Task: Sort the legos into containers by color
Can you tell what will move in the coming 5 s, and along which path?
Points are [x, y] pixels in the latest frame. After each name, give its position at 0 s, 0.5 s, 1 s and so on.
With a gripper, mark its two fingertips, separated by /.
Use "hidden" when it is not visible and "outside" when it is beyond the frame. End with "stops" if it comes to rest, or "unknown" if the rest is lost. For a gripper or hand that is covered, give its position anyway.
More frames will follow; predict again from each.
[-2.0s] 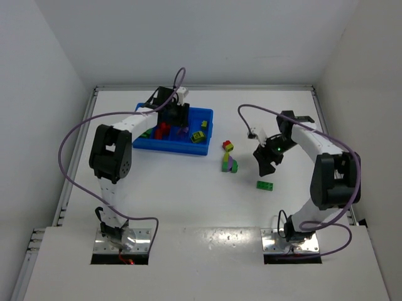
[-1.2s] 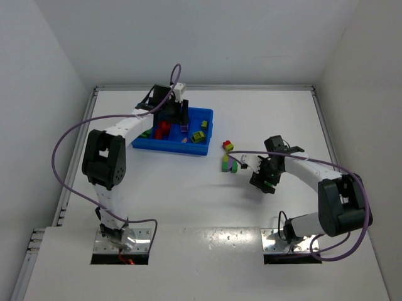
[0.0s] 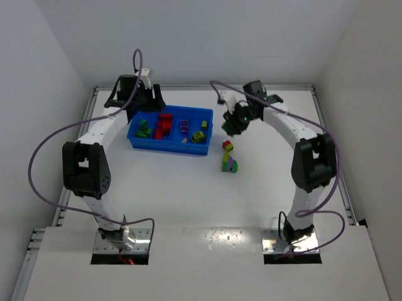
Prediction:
long green brick: [226, 127] [192, 114] [150, 108] [141, 120] [146, 120] hidden [146, 120] stops
robot's left gripper: [153, 105]/[166, 106] [135, 111]/[151, 107] [115, 119]/[129, 110] [108, 118]/[123, 109] [137, 113]/[154, 111] [213, 125]/[222, 132] [233, 128]/[239, 143] [223, 124]/[221, 140] [231, 133]/[224, 148] [232, 142]/[224, 153] [231, 145]/[227, 151]
robot's right gripper: [228, 133]/[231, 129] [193, 119]/[195, 116] [149, 109]/[151, 107] [139, 125]/[143, 122] [153, 114]/[162, 102] [254, 126]/[262, 123] [276, 143]/[285, 141] [277, 145]/[286, 143] [283, 146]/[292, 145] [286, 146]/[295, 145] [287, 145]/[297, 144]

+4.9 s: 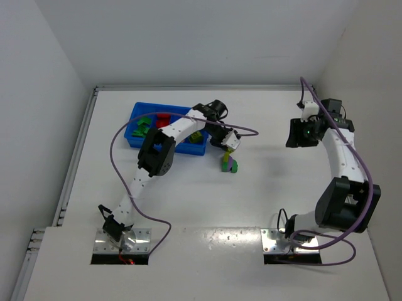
small red brick: hidden [225, 154] [232, 130] [231, 131] [232, 132] [233, 131] [227, 126] [211, 122] [198, 119] hidden hidden
small lime brick: [230, 149] [228, 155] [236, 130] [236, 131] [236, 132] [237, 132] [238, 127] [243, 124] [240, 120] [214, 114] [204, 115]
oblong lime brick: [226, 158] [224, 167] stops
square green brick: [225, 167] [229, 175] stops
robot's left gripper: [231, 144]/[227, 151] [224, 151]/[224, 158] [232, 126]/[234, 133] [230, 128]/[232, 136] [231, 129]/[233, 136] [233, 129]/[234, 136] [232, 125]/[234, 133] [227, 129]/[229, 136] [185, 111]/[191, 116] [152, 115]/[159, 116] [159, 110]/[169, 110]
robot's right gripper: [287, 145]/[297, 144] [267, 143]/[275, 144] [243, 138]/[246, 142] [233, 131]/[238, 134] [233, 133]/[238, 135] [236, 129]/[238, 133] [236, 127]/[236, 129] [242, 128]/[241, 131] [238, 119]/[240, 119] [213, 113]/[216, 112] [204, 115]/[208, 114]

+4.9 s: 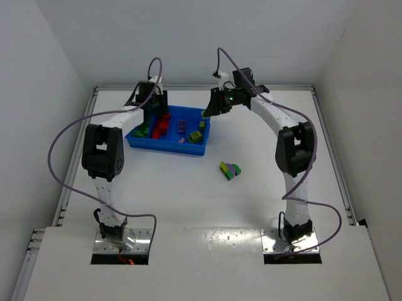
small lime brick: [205, 115] [197, 120] [194, 129] hidden hidden hidden hidden hidden hidden hidden hidden
oblong lime brick: [224, 167] [224, 167] [224, 167] [224, 167] [224, 167] [227, 168] [227, 168] [230, 162] [233, 156] [220, 147] [199, 137]
square green brick: [229, 175] [229, 175] [229, 175] [229, 175] [229, 175] [233, 174] [234, 173] [238, 165] [241, 160] [229, 149] [206, 136]
rounded purple brick: [231, 169] [231, 169] [231, 169] [231, 169] [231, 169] [234, 168] [234, 166] [236, 159] [239, 153] [226, 143] [202, 132]
rounded green brick: [237, 169] [237, 169] [237, 169] [237, 169] [237, 169] [239, 167] [239, 165] [241, 156] [243, 149] [232, 140] [212, 128]
robot's left gripper: [160, 110]/[168, 110] [156, 104]/[170, 104] [175, 114]/[189, 125] [217, 160]/[217, 176] [228, 155]/[223, 171] [227, 164]/[224, 173] [225, 168]/[224, 173] [231, 151]/[230, 157] [233, 150]/[232, 156] [230, 151]/[229, 157] [217, 162]/[217, 169]
robot's right gripper: [205, 115]/[208, 114] [195, 120]/[199, 119] [205, 123]/[216, 116] [258, 151]/[272, 144] [272, 154]/[287, 149] [272, 156]/[288, 152] [257, 158]/[268, 158] [247, 150]/[252, 154] [244, 144]/[245, 148] [241, 146]/[242, 148] [243, 125]/[244, 127]

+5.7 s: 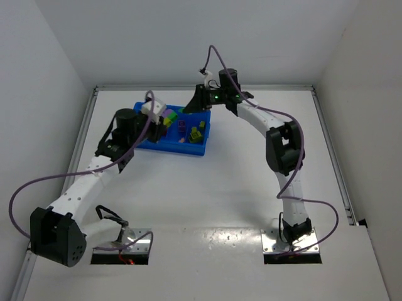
oblong lime brick: [167, 122] [143, 117] [123, 113] [137, 121] [185, 139] [217, 153] [225, 150] [226, 149] [225, 147] [225, 140] [227, 137]
square green brick: [173, 117] [147, 110] [126, 106] [142, 114] [193, 135] [227, 153] [234, 150] [235, 150] [234, 148] [233, 141] [235, 138]
rounded purple brick: [167, 115] [141, 109] [120, 106] [136, 113] [188, 132] [223, 147] [230, 144] [232, 144] [231, 144] hidden hidden
rounded green brick: [184, 111] [159, 114] [138, 118] [139, 124] hidden [139, 123] stops
robot's left gripper: [161, 123]/[166, 126] [119, 119]/[125, 119] [116, 116]/[122, 117] [124, 121]/[130, 122] [185, 142]/[188, 147] [217, 150]/[218, 157] [222, 145]/[223, 151] [222, 144]/[223, 150] [221, 139]/[222, 145] [220, 134]/[221, 140] [223, 134]/[224, 140]
robot's right gripper: [184, 111]/[187, 110] [142, 114]/[145, 113] [138, 117]/[144, 115] [148, 113]/[156, 112] [232, 107]/[232, 113] [235, 129]/[233, 137] [229, 136]/[228, 142] [228, 137]/[227, 143] [228, 137]/[227, 144] [228, 136]/[227, 144] [228, 134]/[227, 138]

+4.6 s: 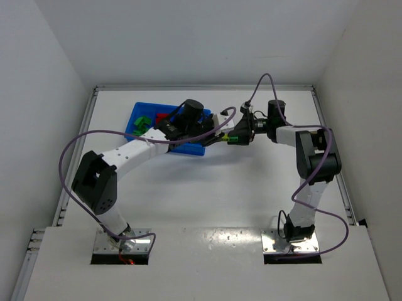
oblong lime brick: [225, 138] [227, 137] [228, 136] [230, 134] [234, 154] [215, 129] [197, 121] [199, 126] stops
square green brick: [233, 139] [235, 138] [237, 136] [237, 134] [241, 123] [244, 127] [247, 128] [248, 128] [247, 121] [243, 119] [242, 122]
rounded purple brick: hidden hidden hidden hidden [235, 119] [238, 124] [241, 126] [242, 125] [242, 117] [239, 116] [238, 119]
robot's left gripper: [221, 134]/[222, 139] [223, 134]/[224, 140] [224, 134]/[225, 139] [225, 133]/[226, 139] [231, 153]/[232, 159] [212, 129]/[216, 132] [187, 120]/[192, 121] [188, 124]/[205, 127] [218, 122]/[225, 125] [224, 129]/[233, 146] [224, 125]/[231, 138]
robot's right gripper: [228, 135]/[227, 142] [228, 134]/[228, 137] [228, 130]/[227, 135] [229, 129]/[228, 132] [232, 115]/[232, 119] [235, 122]/[236, 125] [239, 123]/[241, 126] [240, 123]/[242, 126] [242, 115]/[244, 119] [240, 113]/[242, 119] [237, 118]/[239, 123]

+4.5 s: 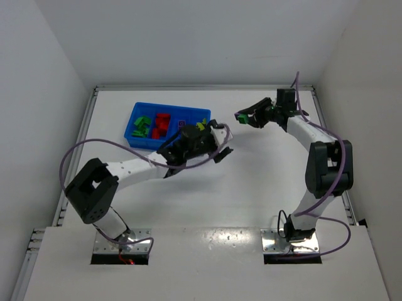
square green brick: [243, 119] [242, 122] [240, 124] [240, 122] [238, 128] [237, 134] hidden hidden hidden [139, 122] [139, 122]
rounded purple brick: [239, 116] [238, 119] [237, 121] [238, 120] [240, 117] [244, 114] [242, 111] [214, 104] [187, 103] [177, 115] [173, 133]
robot's left gripper: [224, 131]/[232, 148] [225, 124]/[232, 138] [234, 120]/[242, 136] [240, 119]/[245, 131] [241, 120]/[244, 128] [235, 137]/[238, 144] [181, 102]/[188, 106] [136, 119]/[143, 118] [137, 127]/[145, 126] [135, 119]/[151, 116] [133, 109]/[150, 107]
robot's right gripper: [240, 113]/[242, 119] [237, 118]/[239, 124] [236, 120]/[238, 126] [235, 118]/[237, 124] [235, 119]/[237, 125] [246, 104]/[248, 110] [241, 111]/[244, 115] [209, 96]/[212, 96] [187, 101]/[190, 100] [174, 114]/[178, 112] [168, 123]/[179, 117]

